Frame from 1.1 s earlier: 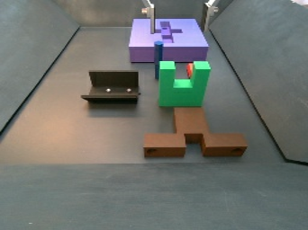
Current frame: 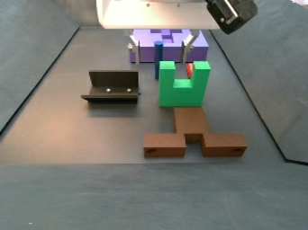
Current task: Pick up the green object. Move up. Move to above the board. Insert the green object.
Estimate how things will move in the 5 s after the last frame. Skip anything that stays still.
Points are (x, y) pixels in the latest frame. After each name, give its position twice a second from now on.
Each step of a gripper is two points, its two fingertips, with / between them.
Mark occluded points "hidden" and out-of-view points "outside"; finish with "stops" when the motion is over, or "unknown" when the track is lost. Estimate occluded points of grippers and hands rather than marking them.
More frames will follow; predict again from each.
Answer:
green U-shaped block: (183, 85) (183, 85) (183, 85) (182, 84) (181, 84) (180, 83) (181, 83) (179, 75) (182, 44) (189, 4) hidden
gripper: (138, 61)/(179, 62) (140, 66)/(179, 67) (142, 74)/(180, 74) (143, 77)/(181, 77) (154, 78)/(171, 78) (153, 76)/(170, 77) (154, 77)/(171, 77) (151, 68)/(168, 68) (152, 24)/(172, 24) outside outside

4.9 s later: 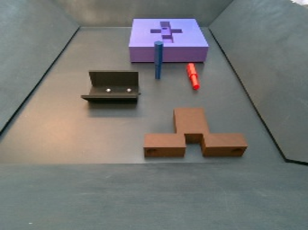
green U-shaped block: hidden hidden hidden hidden (166, 1) (166, 3) (166, 6) (166, 8) (165, 11) (165, 13) (167, 15)
gripper: outside outside outside outside outside outside outside outside (146, 1)/(158, 1) (146, 5)/(158, 5) (149, 7)/(160, 7)

